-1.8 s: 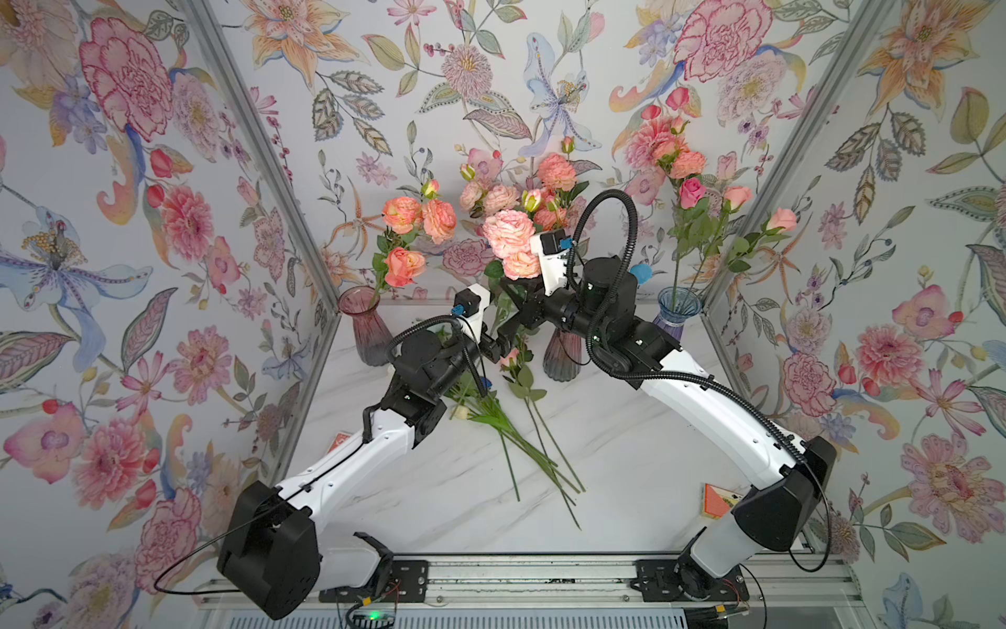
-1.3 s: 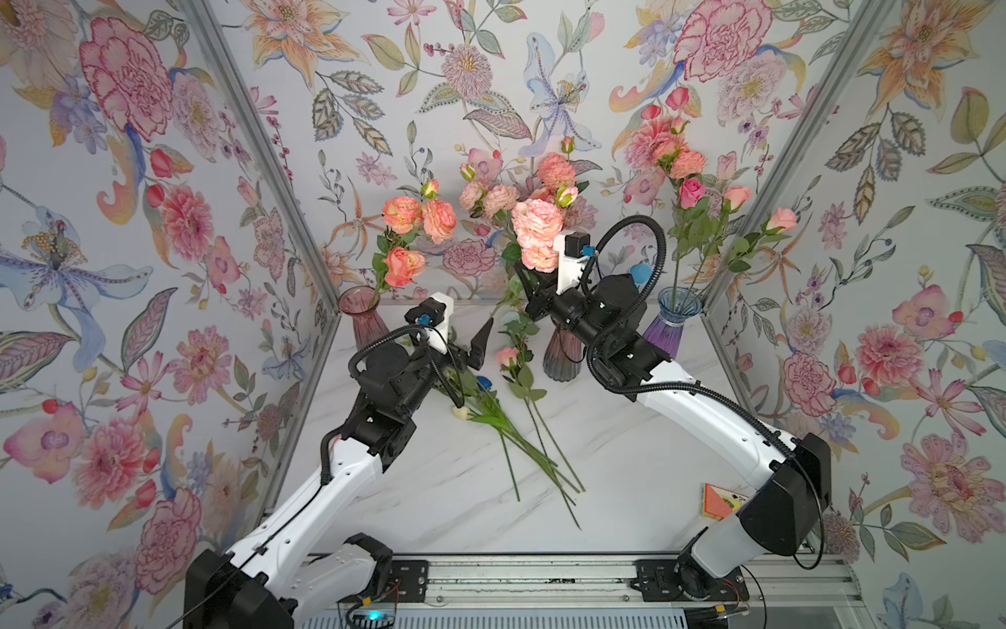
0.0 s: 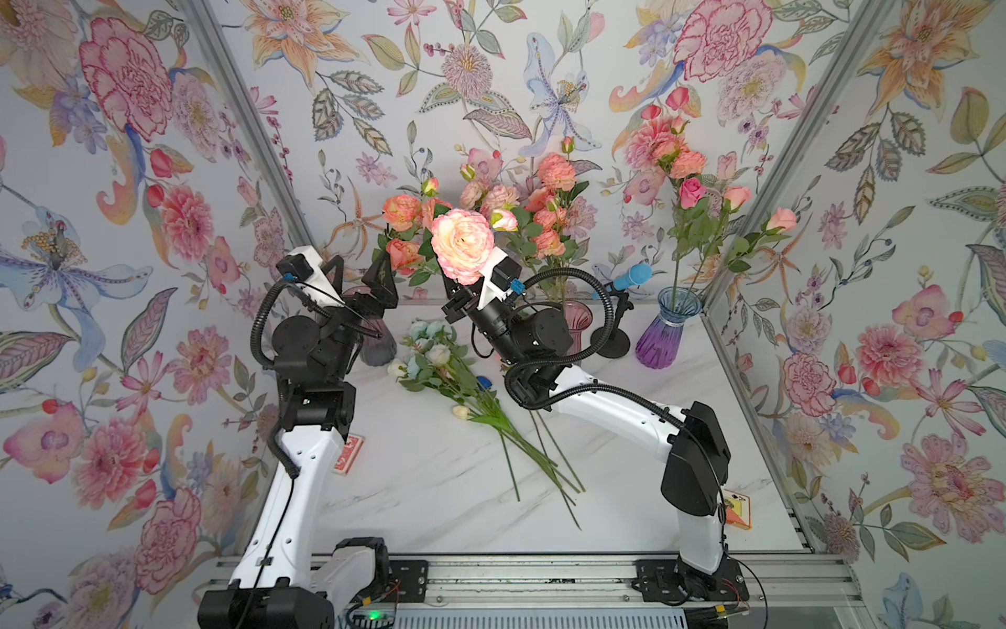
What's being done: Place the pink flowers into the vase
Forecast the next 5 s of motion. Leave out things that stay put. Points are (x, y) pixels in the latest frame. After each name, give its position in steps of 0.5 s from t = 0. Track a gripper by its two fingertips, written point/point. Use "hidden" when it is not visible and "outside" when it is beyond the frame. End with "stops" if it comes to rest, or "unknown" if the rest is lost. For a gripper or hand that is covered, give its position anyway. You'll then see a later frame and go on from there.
peach-pink peony stem: (465, 264) (419, 268) (401, 274) (400, 274) (390, 256) stops
pale blue-white flower stem: (536, 396) (536, 396) (536, 396) (536, 396) (536, 396) (536, 396) (536, 396) (536, 396) (536, 396) (533, 392) (526, 378)
left gripper: (338, 256)/(387, 252) (330, 260)/(374, 252) (324, 269)/(366, 258) (320, 280)/(362, 263) (324, 290)/(367, 275) (333, 303)/(376, 294) (342, 317)/(385, 312) (351, 324)/(393, 321) (359, 329)/(400, 325) stops
right gripper: (443, 274)/(450, 270) (416, 287)/(422, 282) (401, 293)/(407, 288) (395, 288)/(402, 284) (411, 302)/(429, 290) (452, 331)/(468, 322) (493, 361)/(508, 354) (513, 392)/(525, 384) (525, 418)/(533, 408) (522, 415)/(528, 407) (516, 404)/(522, 399)

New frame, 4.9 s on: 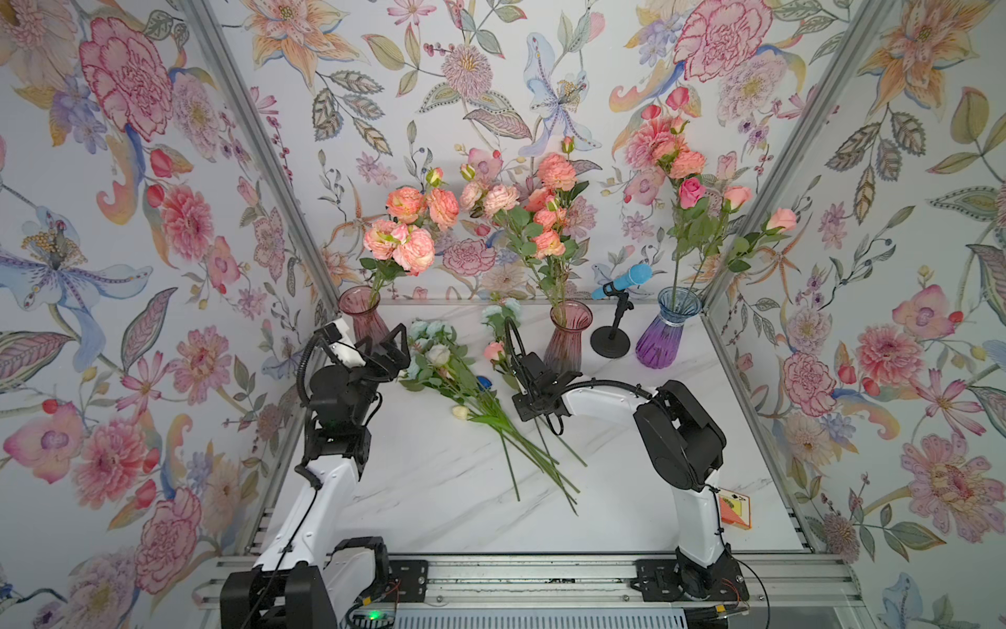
single pink rose stem: (517, 395) (513, 392) (512, 392) (512, 390) (511, 388) (500, 345) (488, 340) (483, 360) (492, 337) (484, 335) (479, 334)
left gripper: (362, 329)/(402, 324) (365, 330)/(406, 325) (369, 331)/(408, 326) (378, 335)/(416, 327) (388, 338)/(424, 329) (439, 340)/(464, 337) (453, 334)/(472, 331) (456, 330)/(473, 329) (456, 330)/(475, 326) (470, 335)/(486, 332) (470, 332)/(483, 328)
right gripper: (516, 404)/(522, 399) (518, 402)/(523, 397) (514, 407)/(520, 403) (510, 402)/(516, 397) (508, 393)/(512, 388) (499, 359)/(504, 354) (496, 362)/(501, 357) (494, 377)/(498, 373) (501, 362)/(506, 357) stops

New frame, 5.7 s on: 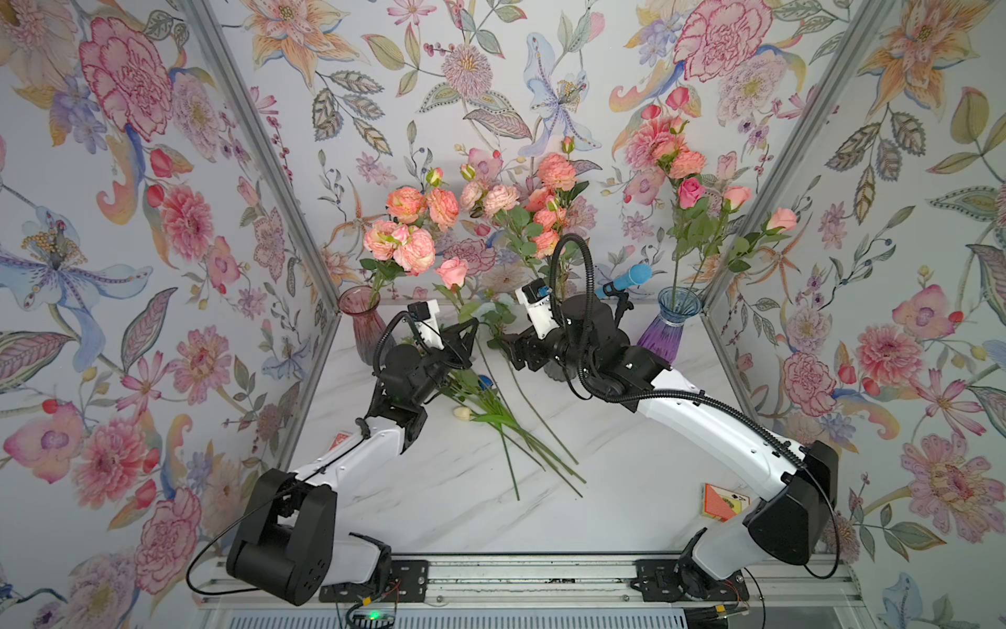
single pink rose stem: (470, 322) (473, 322) (476, 321) (483, 305) (497, 264) (464, 261) (446, 257) (436, 261) (417, 279) (411, 282) (408, 281)
left gripper: (470, 322)/(478, 319) (471, 325)/(480, 325) (472, 328)/(481, 330) (451, 337)/(467, 337) (396, 354)/(428, 344) (384, 363)/(416, 357) (374, 368)/(407, 364) stops
right gripper: (497, 341)/(516, 333) (486, 329)/(501, 322) (475, 316)/(487, 310) (477, 290)/(485, 286) (498, 245)/(505, 242) (474, 239)/(480, 236) (456, 236)/(462, 233) (447, 249)/(453, 246) (423, 277)/(431, 273) (400, 296)/(421, 285) (418, 304)/(450, 287)

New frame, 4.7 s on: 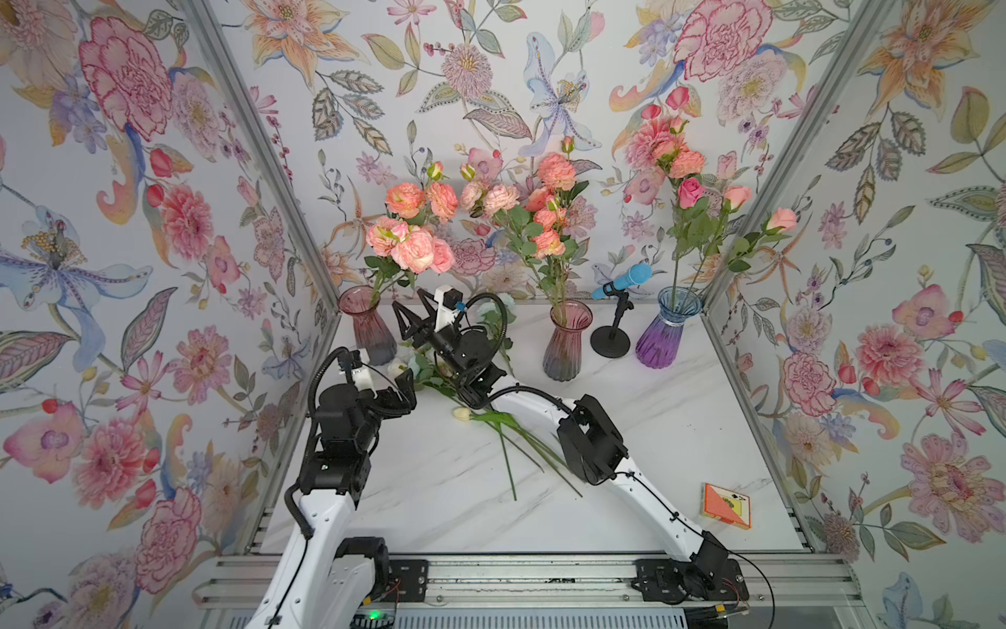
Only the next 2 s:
left gripper: (374, 373)/(409, 370) (376, 365)/(410, 361) (368, 372)/(408, 366) (350, 384)/(395, 376) (340, 394)/(388, 385)
right gripper: (393, 303)/(420, 289) (430, 305)/(465, 286) (523, 334)/(559, 323) (590, 370)/(639, 363) (642, 392)/(698, 394)

